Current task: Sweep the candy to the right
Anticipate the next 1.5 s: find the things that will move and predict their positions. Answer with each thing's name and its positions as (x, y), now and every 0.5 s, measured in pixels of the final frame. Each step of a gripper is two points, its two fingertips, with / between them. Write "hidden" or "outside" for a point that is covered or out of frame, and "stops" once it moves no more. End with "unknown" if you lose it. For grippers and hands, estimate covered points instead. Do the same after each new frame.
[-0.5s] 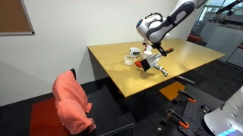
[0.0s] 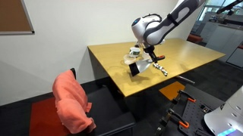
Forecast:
hand brush with black bristles: (143, 66) (138, 70) (132, 74) (131, 75)
gripper: (154, 60)/(156, 63) (146, 68)/(146, 71) (142, 70)/(142, 74) (140, 66)/(141, 73)

